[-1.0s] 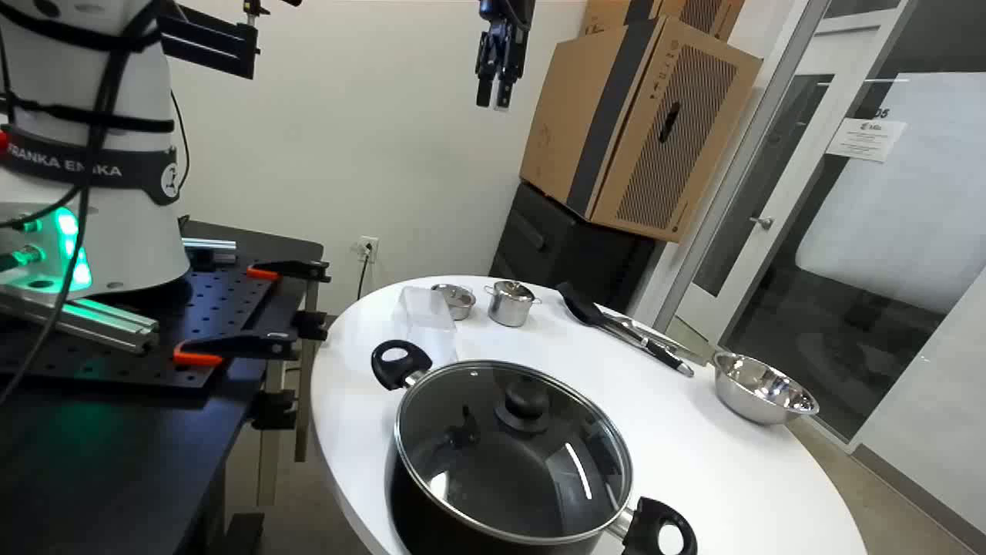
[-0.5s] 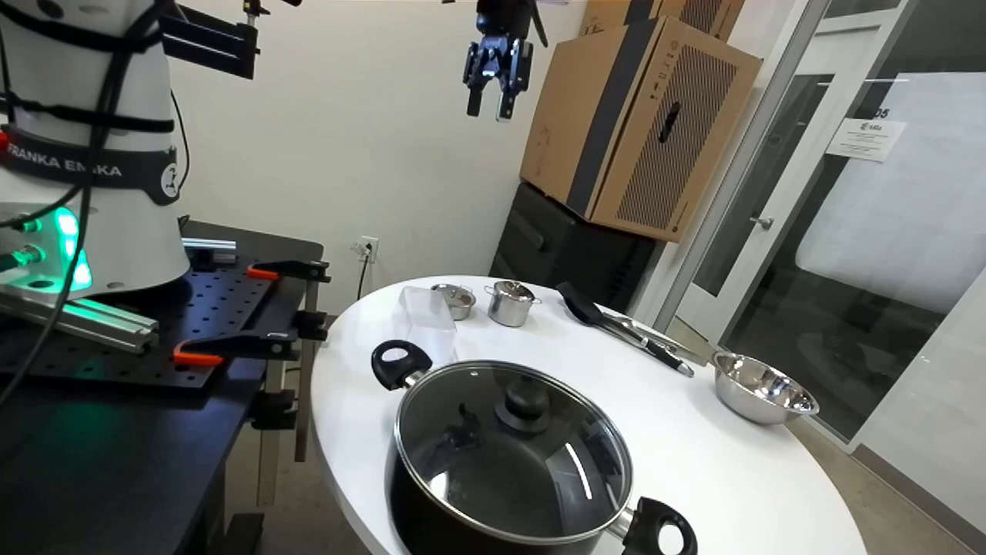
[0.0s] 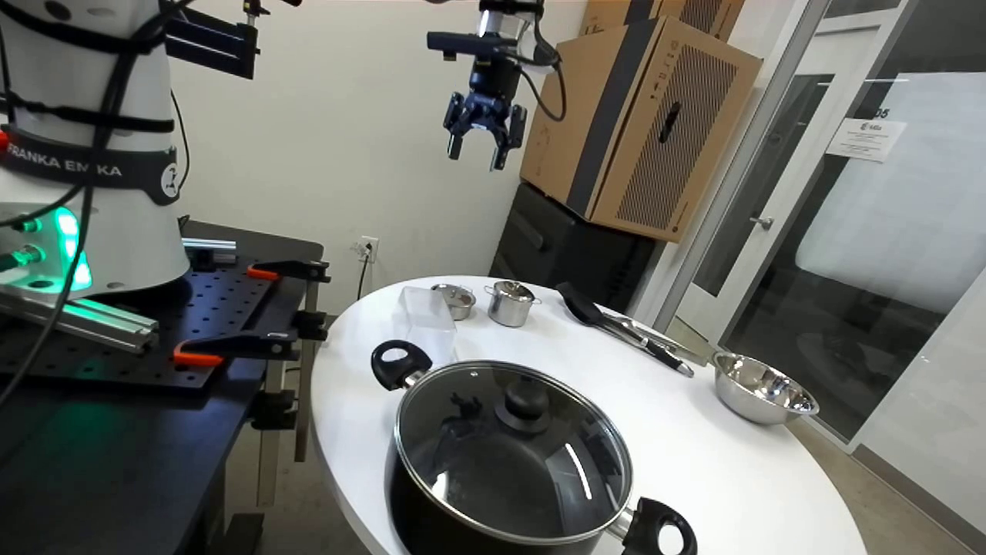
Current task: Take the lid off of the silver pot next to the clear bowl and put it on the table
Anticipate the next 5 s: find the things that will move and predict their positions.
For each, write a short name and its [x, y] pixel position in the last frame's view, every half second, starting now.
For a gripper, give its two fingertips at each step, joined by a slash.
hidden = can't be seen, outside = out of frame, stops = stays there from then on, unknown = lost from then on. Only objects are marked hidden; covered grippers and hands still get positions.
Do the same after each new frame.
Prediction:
gripper: [496, 171]/[457, 160] [492, 212]/[449, 201] [492, 214]/[449, 203] [469, 249]/[427, 235] [467, 275]/[427, 263] [472, 277]/[432, 265] [469, 286]/[430, 273] [473, 289]/[434, 276] [478, 296]/[443, 285] [476, 297]/[447, 288] [462, 292]/[453, 290]

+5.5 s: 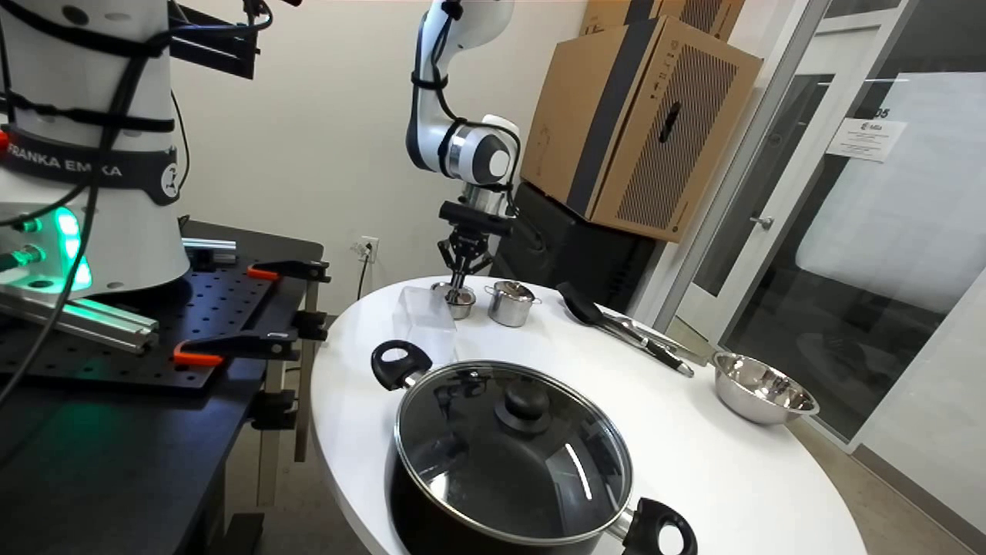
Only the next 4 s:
small silver lid: [453, 293] [456, 287] [459, 271] [489, 270] [508, 294] [507, 336] [510, 349] stops
gripper: [457, 289]/[456, 288] [460, 283]/[460, 283] [458, 264]/[458, 264] [492, 263]/[491, 263] [513, 291]/[513, 291] [515, 333]/[514, 333] [517, 347]/[514, 345] [525, 325]/[504, 312] [511, 277]/[476, 261]

